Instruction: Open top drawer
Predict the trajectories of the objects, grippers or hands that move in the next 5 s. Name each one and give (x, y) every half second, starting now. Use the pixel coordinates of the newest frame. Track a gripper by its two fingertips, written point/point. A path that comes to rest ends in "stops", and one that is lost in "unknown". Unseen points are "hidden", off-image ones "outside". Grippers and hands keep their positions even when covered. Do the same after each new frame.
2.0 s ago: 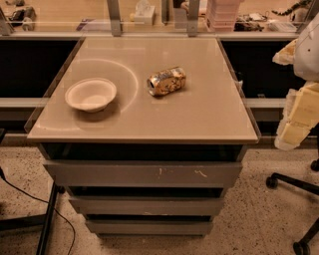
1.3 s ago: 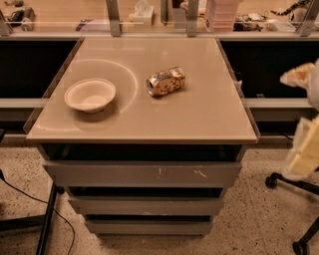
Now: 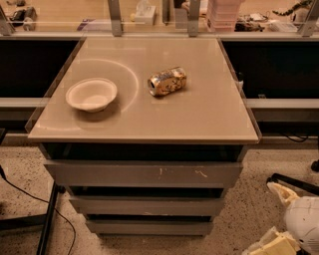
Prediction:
robot gripper with yellow fingers: (268, 184)/(244, 253) (257, 177)/(234, 241) (252, 161)/(230, 223) (251, 163)/(228, 224) (250, 169)/(226, 229) (226, 164)/(206, 222) (207, 154)/(190, 214) (205, 147)/(187, 207) (206, 150)/(188, 209) (209, 153)/(190, 209) (209, 149)/(192, 204)

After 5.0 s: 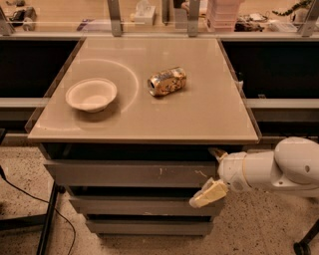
grey top drawer: (143, 166) (143, 166) (143, 167) (143, 167) (143, 167) (143, 170) (142, 174) (141, 177) (140, 180) (140, 183) (139, 186)
robot gripper with yellow fingers: (209, 149)/(192, 204) (209, 145)/(192, 199) (210, 146)/(193, 199) (211, 149)/(193, 202) (212, 152)/(194, 205) (217, 156)/(200, 209) (219, 160)/(205, 215) (219, 169)/(211, 227) (217, 176)/(211, 237) (215, 184)/(210, 246) (213, 191)/(208, 253)

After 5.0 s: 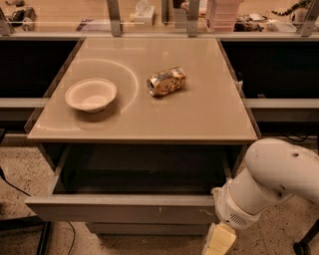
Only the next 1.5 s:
grey top drawer: (139, 186) (139, 189) (138, 192) (138, 194)
robot gripper with yellow fingers: (213, 191)/(208, 253) (215, 192)/(209, 253) (218, 193)/(211, 253) (219, 194)/(212, 253)

